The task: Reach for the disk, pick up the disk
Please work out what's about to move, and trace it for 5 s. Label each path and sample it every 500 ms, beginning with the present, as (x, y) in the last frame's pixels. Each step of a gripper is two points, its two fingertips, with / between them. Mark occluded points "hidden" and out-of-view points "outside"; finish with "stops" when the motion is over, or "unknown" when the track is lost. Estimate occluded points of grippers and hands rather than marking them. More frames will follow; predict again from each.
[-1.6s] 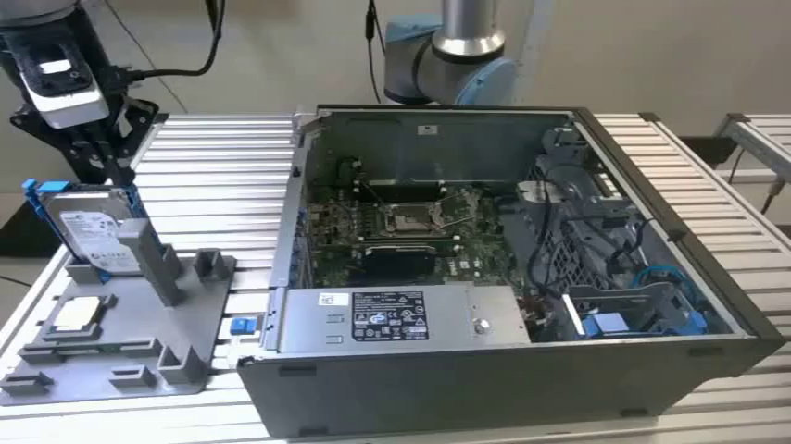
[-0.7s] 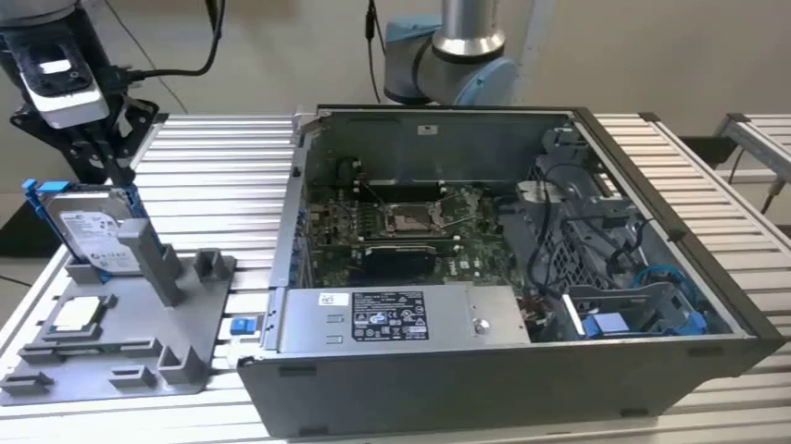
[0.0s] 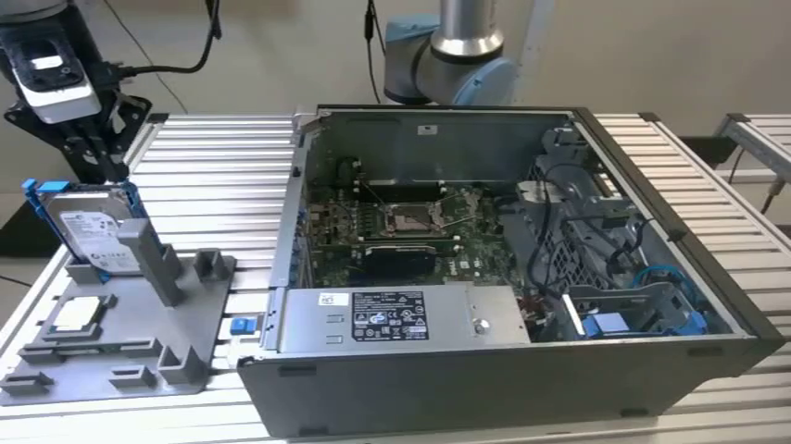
gripper: (123, 176)/(123, 176) (103, 175)/(103, 175) (89, 175)/(89, 175) (83, 176)/(83, 176) (83, 176)/(83, 176) (72, 176)/(72, 176) (63, 177)/(63, 177) stops

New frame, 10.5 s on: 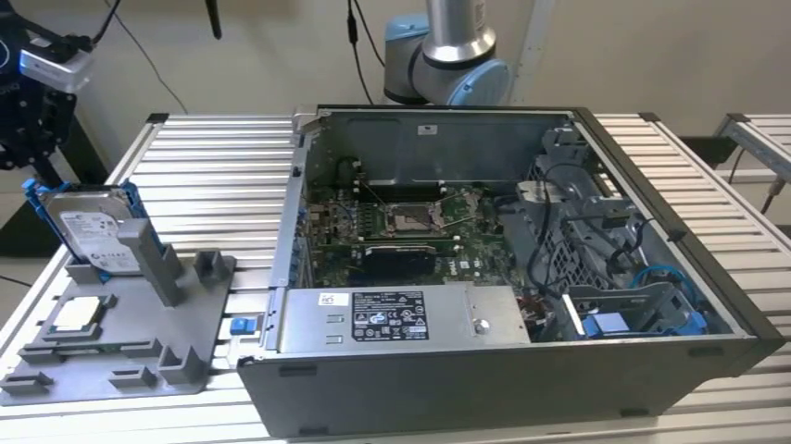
gripper: (57, 183)/(57, 183) (58, 184)/(58, 184) (58, 184)/(58, 184) (57, 185)/(57, 185) (57, 185)/(57, 185) (66, 171)/(42, 192) (79, 151)/(26, 196) (78, 151)/(31, 197) (78, 156)/(37, 202) (76, 162)/(38, 209) (79, 168)/(43, 215)

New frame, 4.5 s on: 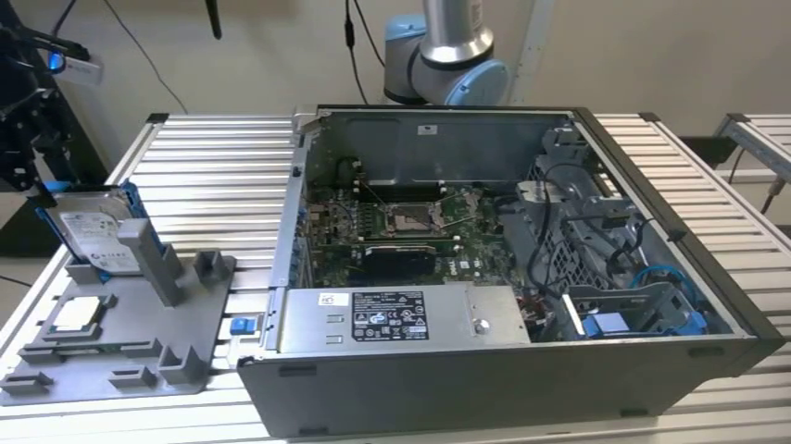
gripper: (76, 162)/(38, 209) (79, 168)/(43, 215) (84, 174)/(49, 220) (86, 179)/(51, 226) (87, 182)/(54, 229) (91, 187)/(58, 234) (93, 192)/(61, 238) (94, 194)/(63, 241) (97, 198)/(66, 245) stops

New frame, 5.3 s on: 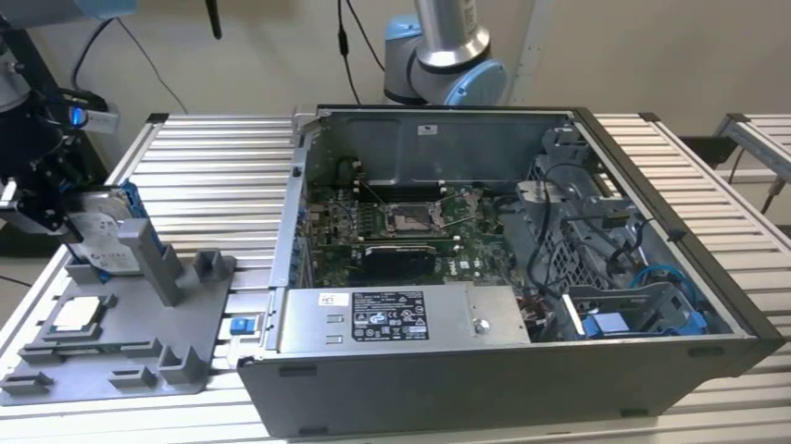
hard disk in blue caddy: (96, 229) (96, 229) (95, 229) (95, 229) (95, 229) (94, 226) (93, 223) (89, 216) (85, 208) (80, 202) (73, 189)
gripper: (98, 199)/(67, 246) (88, 229)/(88, 229) (89, 229)/(89, 229) (89, 230)/(89, 230) (88, 228)/(88, 228) (85, 225)/(85, 225) (82, 221)/(82, 221) (77, 213)/(77, 213) (71, 205)/(71, 205) (67, 199)/(67, 199) (58, 187)/(58, 187)

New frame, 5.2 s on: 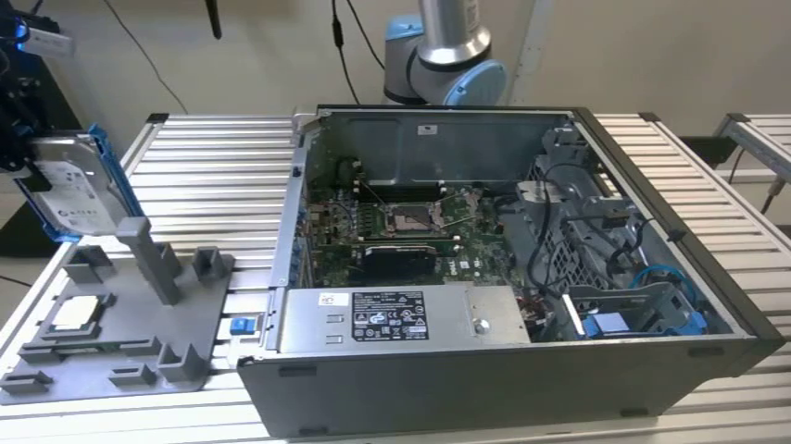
hard disk in blue caddy: (69, 183) (63, 174) (62, 171) (59, 166) (54, 158) (49, 148) (43, 139) (37, 130) (30, 120) (22, 109) (16, 99)
gripper: (54, 181)/(54, 181) (47, 171)/(47, 171) (46, 170)/(46, 170) (42, 164)/(42, 164) (35, 154)/(35, 154) (29, 145)/(29, 145) (23, 136)/(23, 136) (16, 128)/(16, 128) (8, 118)/(8, 118) (4, 110)/(4, 110) outside

